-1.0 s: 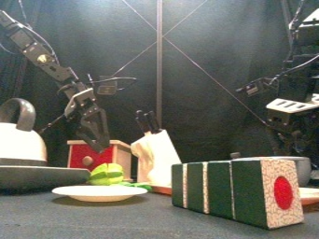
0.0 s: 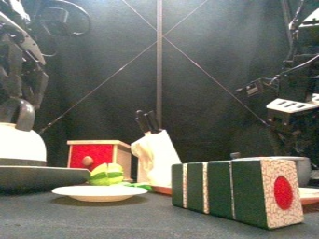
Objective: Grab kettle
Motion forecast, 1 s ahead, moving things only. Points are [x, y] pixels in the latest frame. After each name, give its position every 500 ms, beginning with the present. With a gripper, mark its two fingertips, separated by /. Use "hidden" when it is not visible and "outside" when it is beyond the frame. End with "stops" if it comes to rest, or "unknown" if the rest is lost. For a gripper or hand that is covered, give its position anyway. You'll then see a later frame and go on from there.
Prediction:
left gripper: [13, 114]/[36, 119] [2, 119]/[24, 122] [9, 122]/[17, 122]

